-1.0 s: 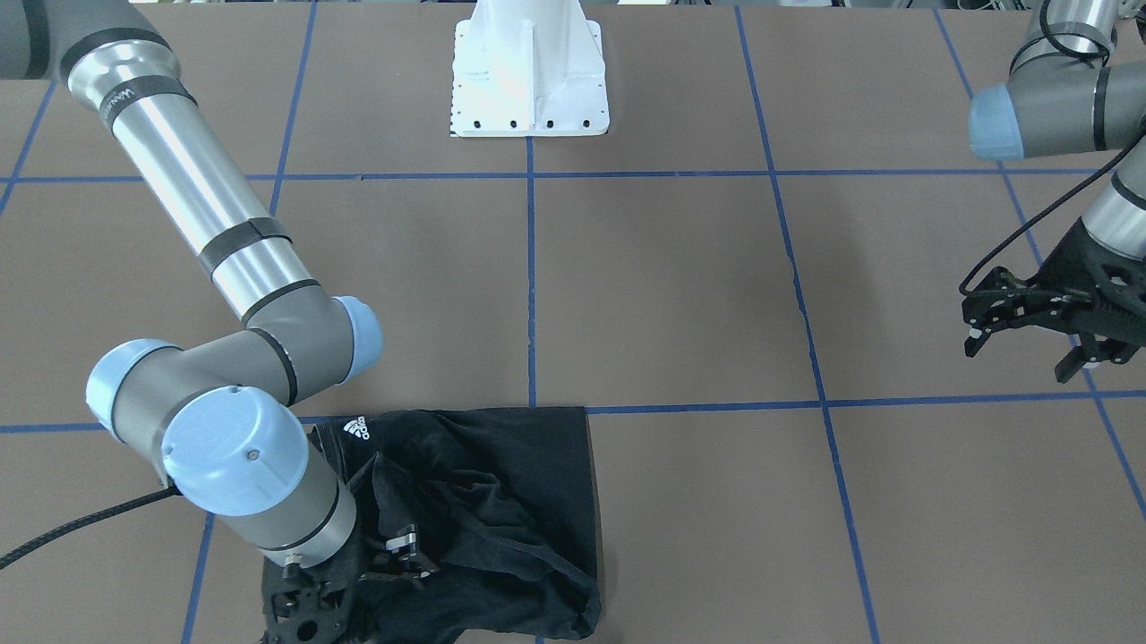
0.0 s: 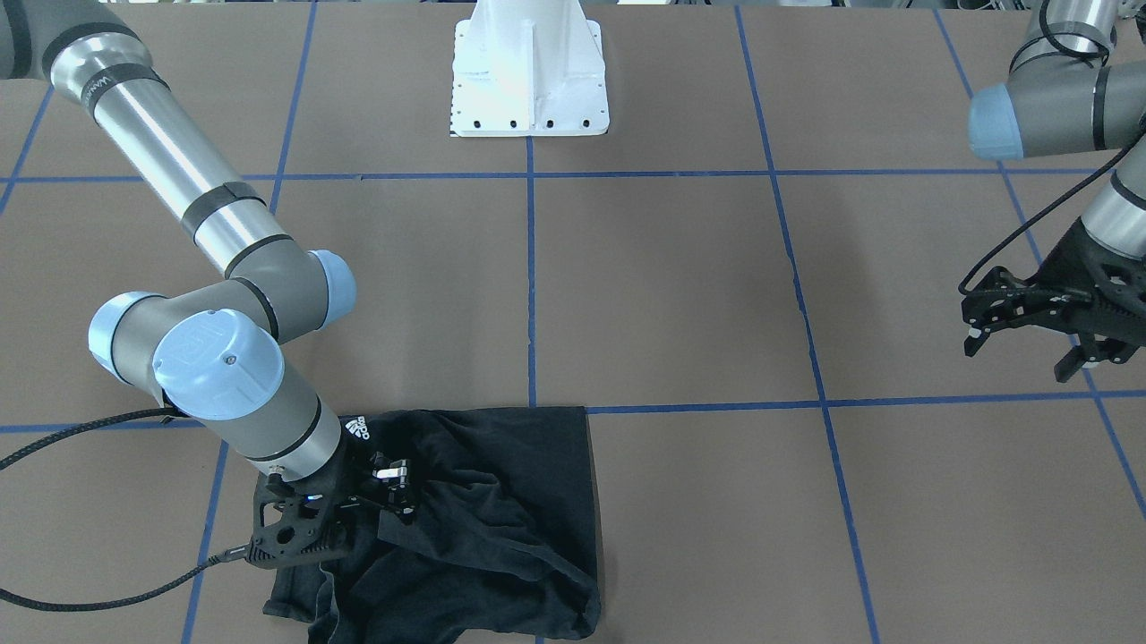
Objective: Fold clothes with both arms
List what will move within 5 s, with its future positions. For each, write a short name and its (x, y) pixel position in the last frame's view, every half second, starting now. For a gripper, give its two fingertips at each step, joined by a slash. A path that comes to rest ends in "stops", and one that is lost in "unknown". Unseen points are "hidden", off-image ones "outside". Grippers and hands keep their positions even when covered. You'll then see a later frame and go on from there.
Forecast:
robot's left gripper: (1055, 376)/(970, 352) (1054, 376)/(970, 352) (1055, 376)/(970, 352) (1055, 377)/(970, 352) (1056, 377)/(971, 352) (1056, 376)/(971, 352) (1055, 372)/(970, 348) (1055, 365)/(970, 340) (1056, 364)/(971, 340) (1067, 359)/(981, 335) outside/(1058, 315)
robot's right gripper: (410, 517)/(353, 527) (416, 503)/(375, 510) (424, 496)/(378, 504) (423, 493)/(377, 501) (414, 498)/(412, 498) (384, 525)/(383, 525) (354, 590)/(353, 590) (331, 636)/(329, 636) (348, 640)/outside (298, 627)/(210, 635) (172, 529)/(93, 543)

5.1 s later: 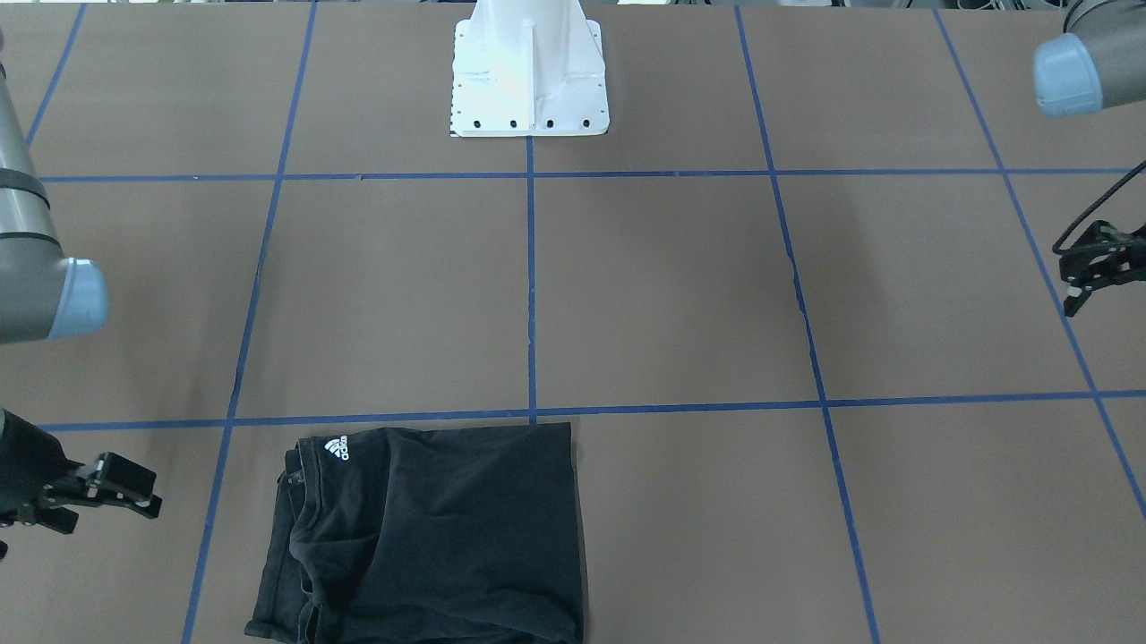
robot's left gripper: outside/(1070, 313) outside outside outside outside stops
robot's right gripper: (160, 516)/(82, 531) (39, 418)/outside outside outside outside stops

